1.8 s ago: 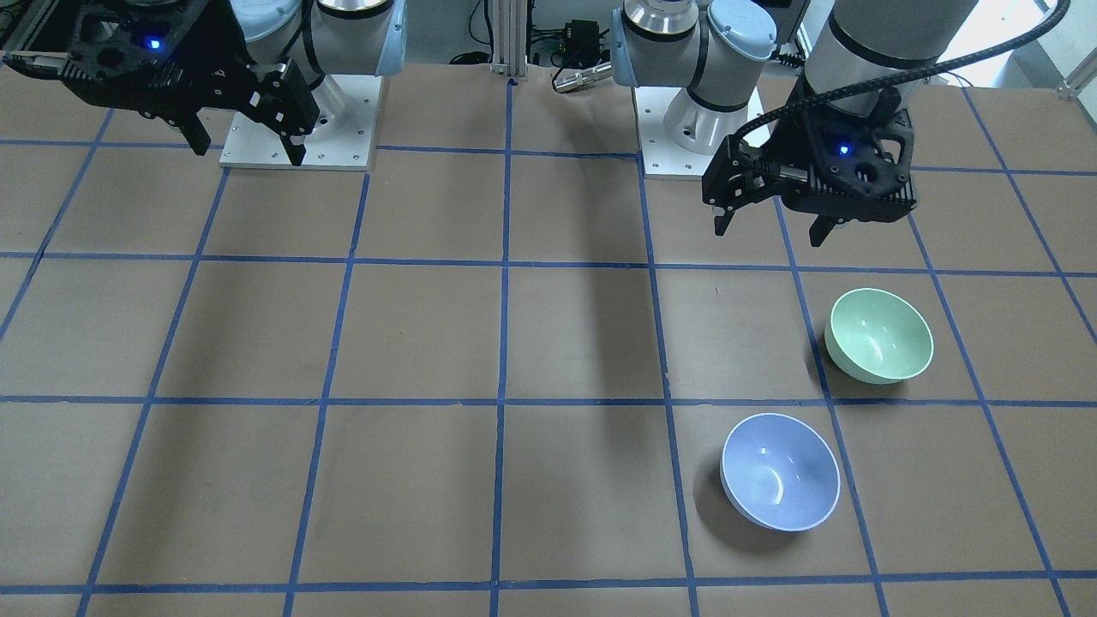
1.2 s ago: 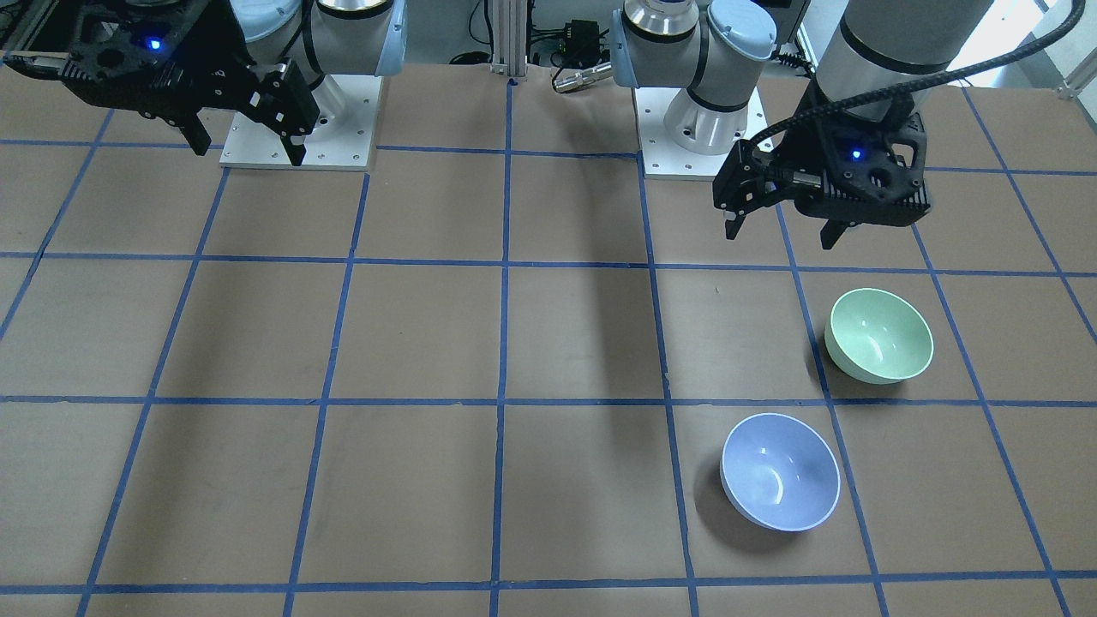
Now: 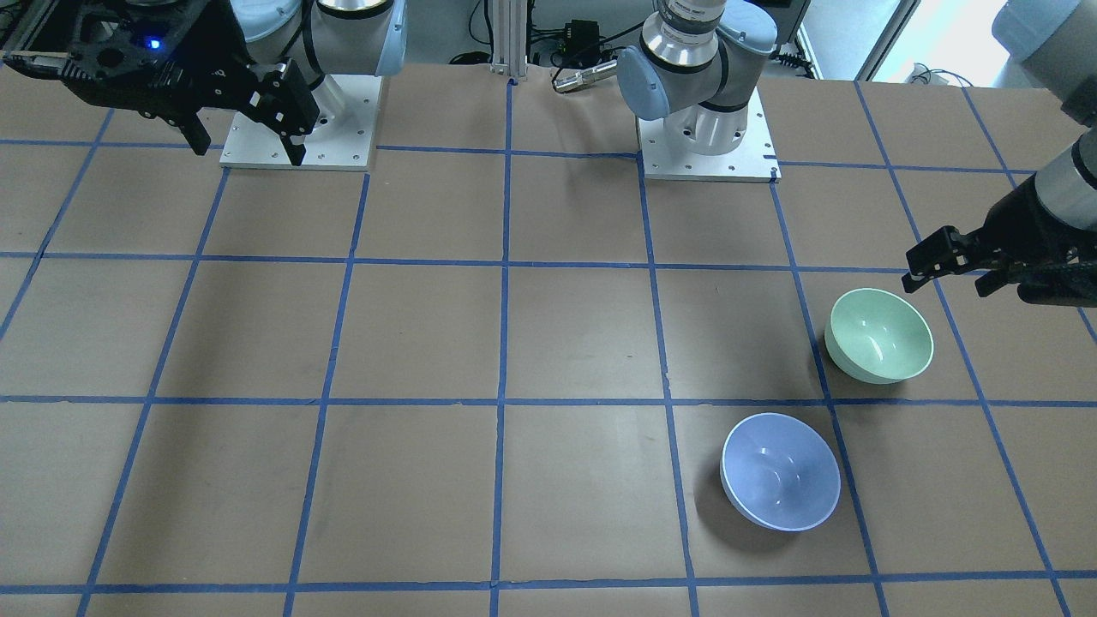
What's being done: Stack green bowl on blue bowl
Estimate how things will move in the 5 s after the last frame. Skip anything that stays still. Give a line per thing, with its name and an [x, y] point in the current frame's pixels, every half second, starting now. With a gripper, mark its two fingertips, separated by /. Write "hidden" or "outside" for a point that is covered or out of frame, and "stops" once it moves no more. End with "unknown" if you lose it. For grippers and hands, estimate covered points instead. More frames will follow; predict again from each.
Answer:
robot's left gripper: [973, 290]/[905, 287] [993, 310]/[930, 306] [994, 326]/[934, 322] [973, 339]/[916, 336] [951, 341]/[897, 338] [935, 337]/[885, 333] [925, 340]/[877, 335] [920, 342]/[874, 337] [901, 344]/[883, 342] [897, 344]/[890, 343] [900, 345]/[893, 344]

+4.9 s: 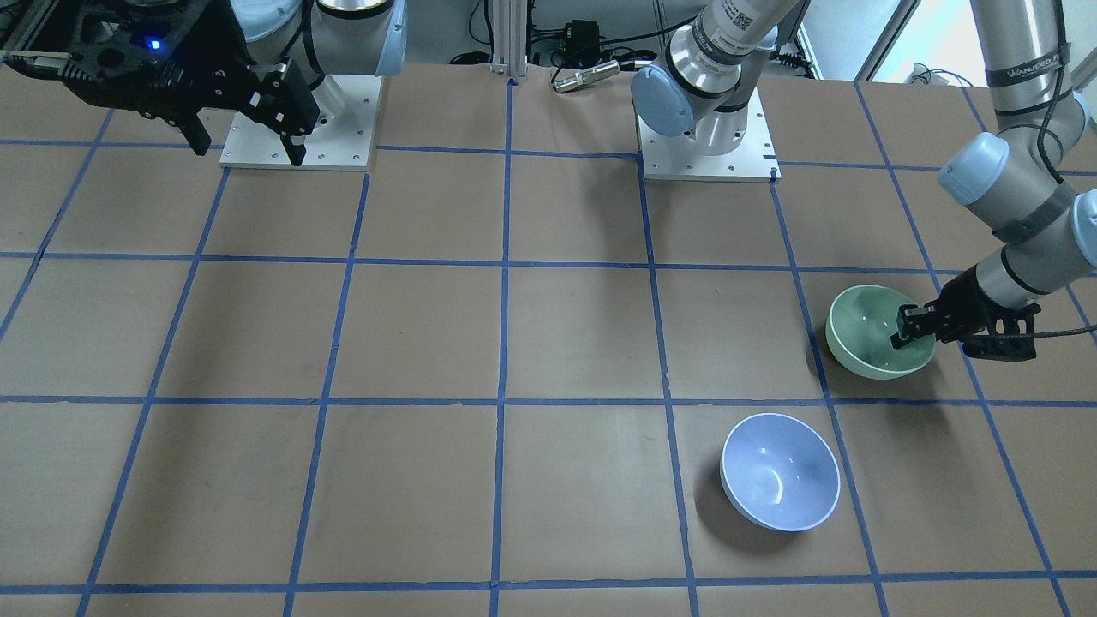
green bowl: [881, 333] [879, 333] [880, 333] [886, 336] [892, 339] [872, 356] [851, 385] [832, 418] [812, 451] [807, 459] [801, 465]
robot's left gripper: [899, 345]/[892, 344] [900, 344]/[894, 344] [903, 346]/[897, 345] [906, 348]/[901, 348] [917, 352]/[911, 351] [905, 364]/[899, 364] [863, 393]/[857, 393] [849, 432]/[843, 432] [837, 452]/[831, 453] [829, 463]/[823, 464] [826, 463]/[820, 464]

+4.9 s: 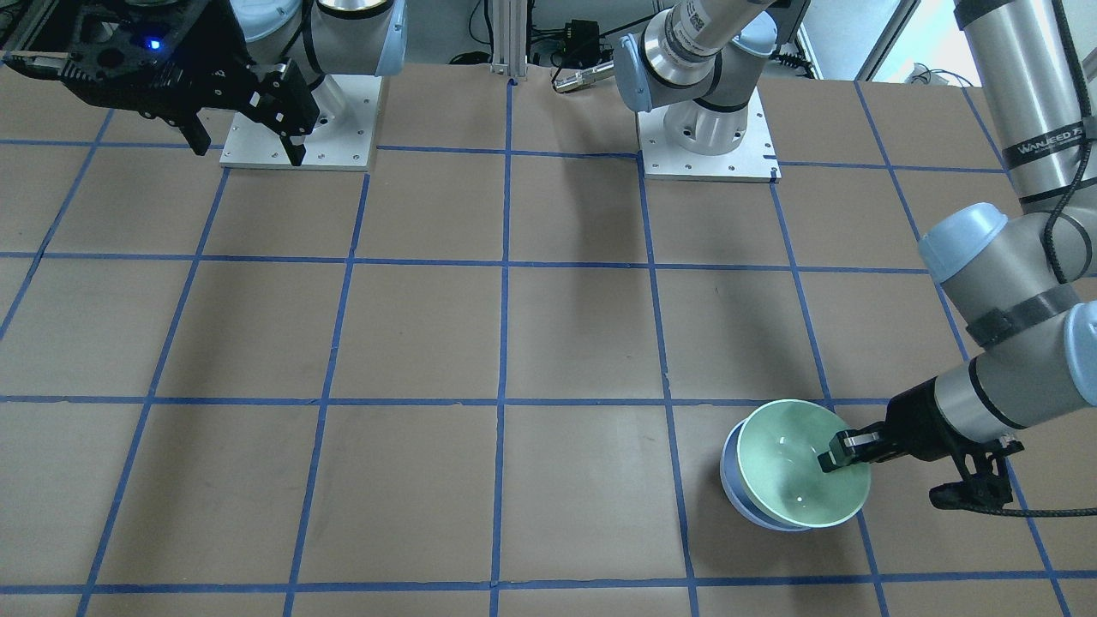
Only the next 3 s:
robot's left gripper: [826, 464]/[820, 465] [824, 462]/[819, 462] [833, 456]/[815, 458] [871, 437]/[817, 441] [865, 397]/[796, 396] [818, 319]/[739, 316] [805, 250]/[720, 245]

